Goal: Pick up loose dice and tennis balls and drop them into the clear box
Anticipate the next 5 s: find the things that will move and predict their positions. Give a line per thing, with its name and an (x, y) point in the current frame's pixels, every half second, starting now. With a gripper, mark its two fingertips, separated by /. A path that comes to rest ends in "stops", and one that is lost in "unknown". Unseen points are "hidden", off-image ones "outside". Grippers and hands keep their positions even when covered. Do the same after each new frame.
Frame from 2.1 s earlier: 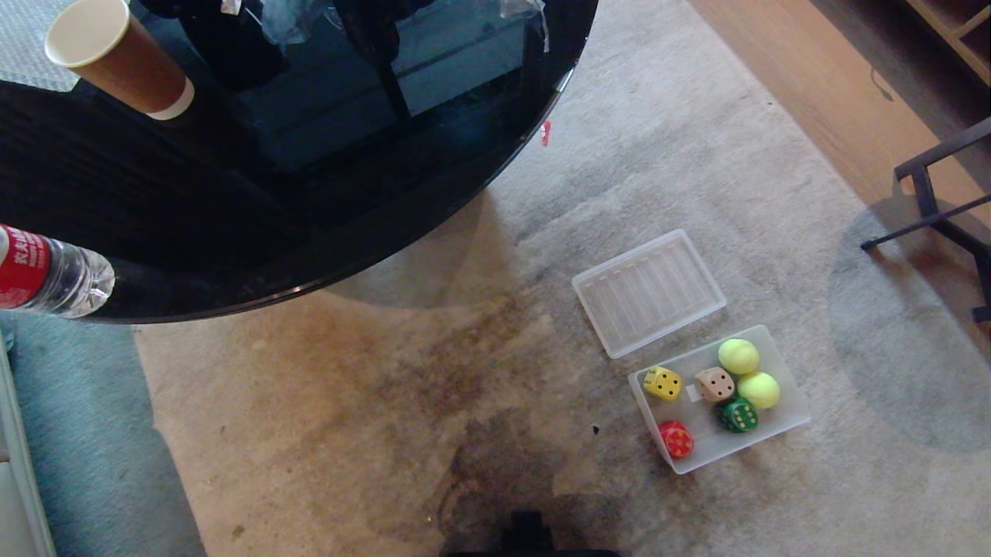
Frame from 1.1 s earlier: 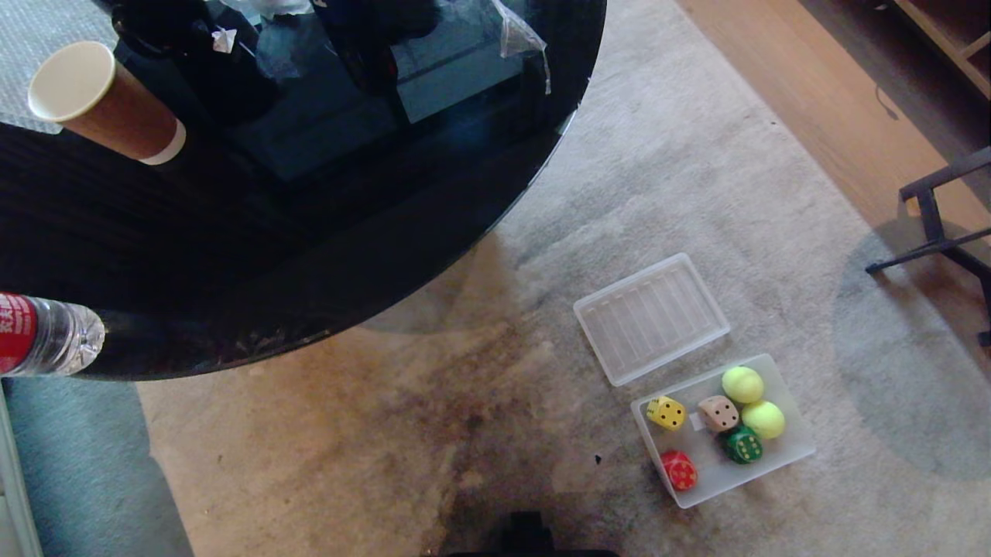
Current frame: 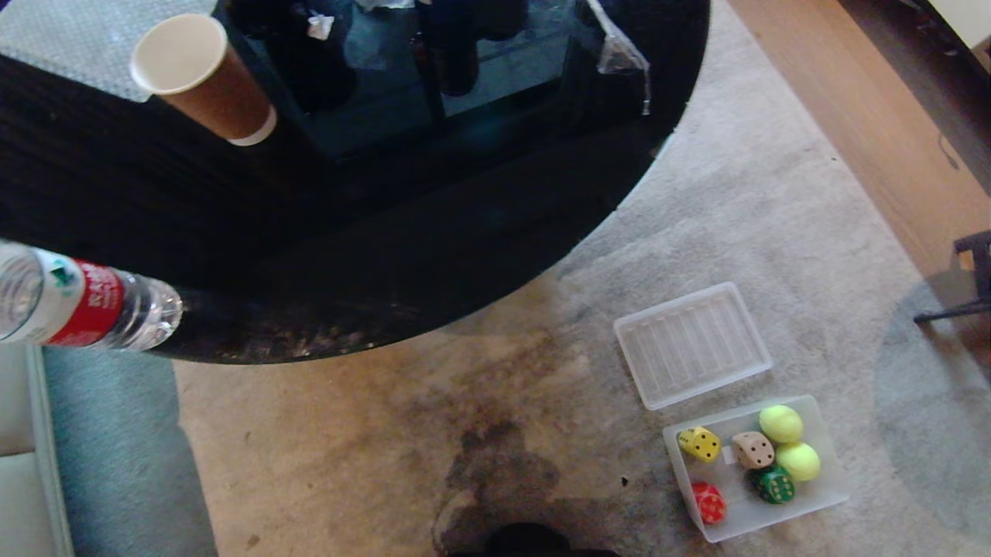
clear ribbed plastic lid: (692, 345) (776, 402) (807, 424) (807, 424) (807, 424) (807, 424) (808, 423) (817, 412) (830, 398) (839, 390) (839, 390)

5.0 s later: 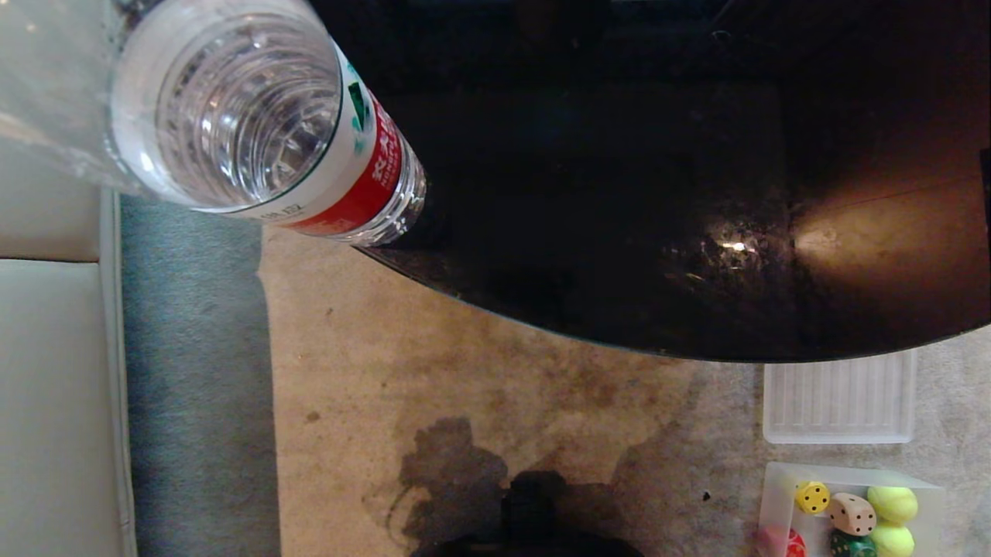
clear ribbed plastic lid: (839, 390) (839, 390) (839, 390) (839, 390) (839, 390) (839, 390) (838, 356) (838, 322) stops
robot's right gripper: outside outside (978, 421)/(980, 421) (968, 444)/(970, 444) (962, 446)/(964, 446) (968, 453)/(970, 453) (969, 455)/(971, 455) (967, 452)/(969, 452) (955, 423)/(957, 423) (894, 373)/(896, 373) (836, 343)/(838, 343)

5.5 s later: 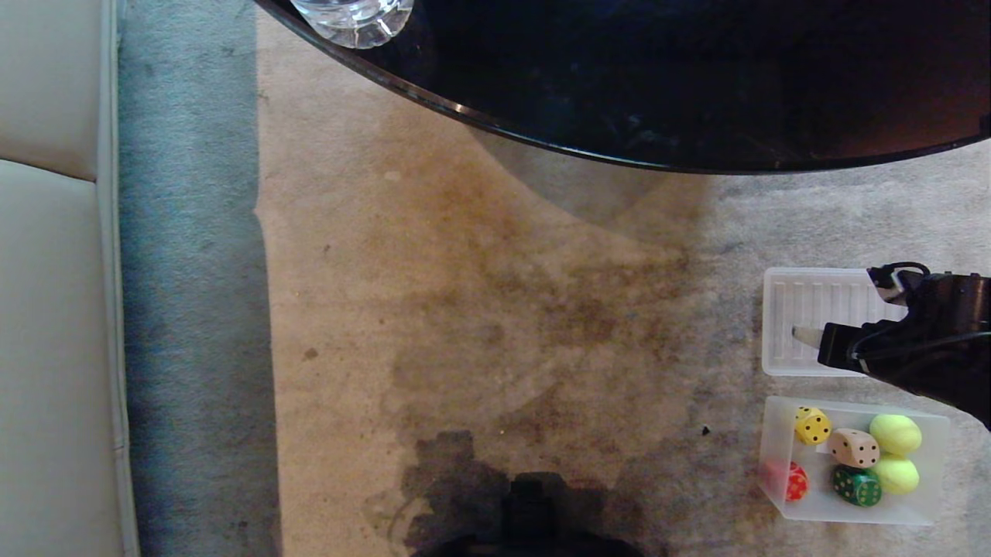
clear ribbed plastic lid: (838, 322) (838, 322) (838, 322) (838, 322) (840, 320) (854, 301) (902, 296) (953, 352) (960, 388) (946, 407) (933, 421)
robot's right gripper: (797, 340)/(833, 345) (760, 345)/(810, 345) (740, 346)/(794, 347) (743, 350)/(773, 350) (760, 341)/(761, 341) (785, 329)/(786, 328) (830, 325)/(832, 325) (898, 391)/(900, 391) (900, 436)/(902, 436) (878, 446)/(881, 446) (873, 450)/(876, 450)

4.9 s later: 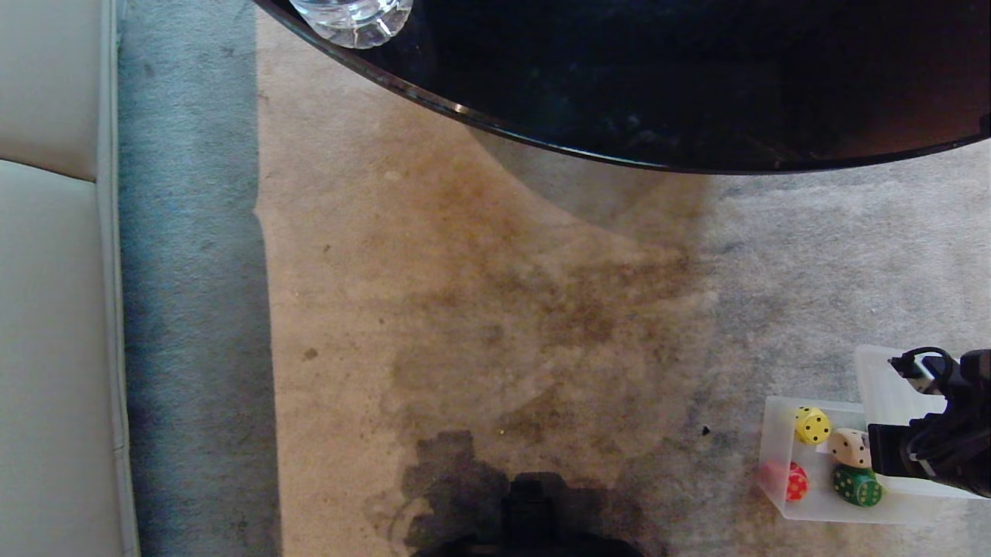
clear ribbed plastic lid: (935, 421) (930, 418) (927, 414) (927, 413) (927, 410) (923, 393) (900, 358) (894, 353) (888, 361) (877, 367) (874, 365)
robot's right gripper: (876, 449)/(878, 449) (869, 447)/(871, 447) (868, 445)/(870, 445) (868, 442)/(870, 442) (868, 442)/(870, 442) (865, 430)/(867, 430) (838, 393)/(840, 393) (827, 378)/(829, 378) (822, 394)/(824, 394) (806, 390)/(808, 390) (798, 394)/(799, 394)

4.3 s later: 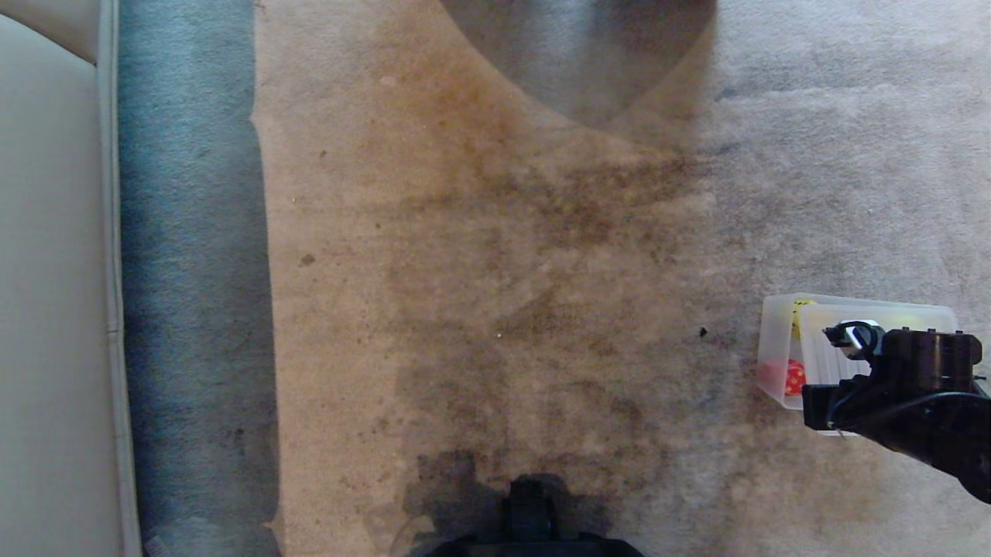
clear ribbed plastic lid: (878, 368) (875, 365) (873, 365) (873, 362) (869, 359) stops
robot's right gripper: (812, 398)/(814, 398) (801, 389)/(803, 389) (795, 392)/(797, 392) (787, 385)/(789, 384) (774, 382)/(799, 381) (765, 375)/(818, 374) (788, 377)/(837, 374) (869, 393)/(871, 392) (966, 548)/(968, 548) outside outside

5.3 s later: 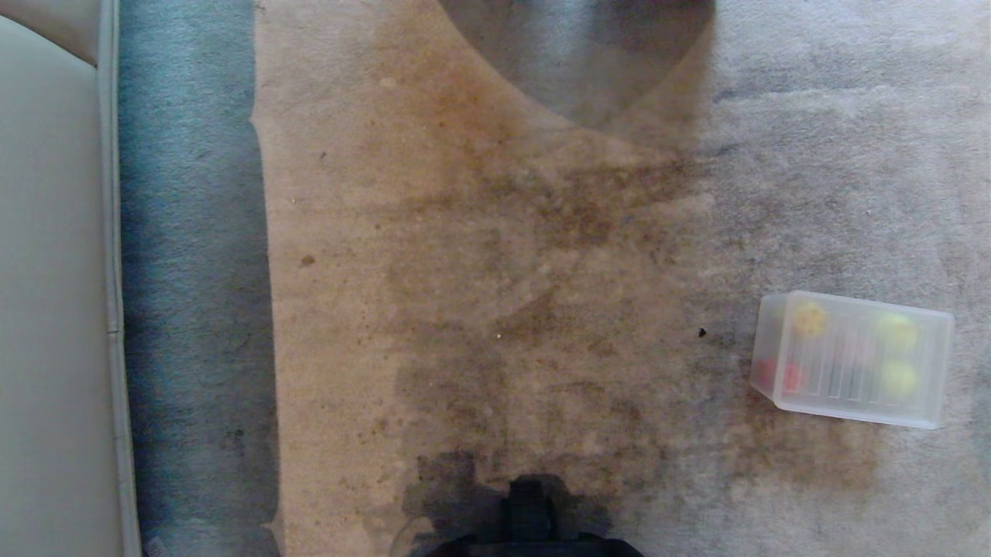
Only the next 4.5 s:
clear ribbed plastic lid: (861, 357) (856, 361) (839, 374) (820, 389) (805, 404) (793, 420) (783, 438) (776, 456) (772, 476) (768, 495)

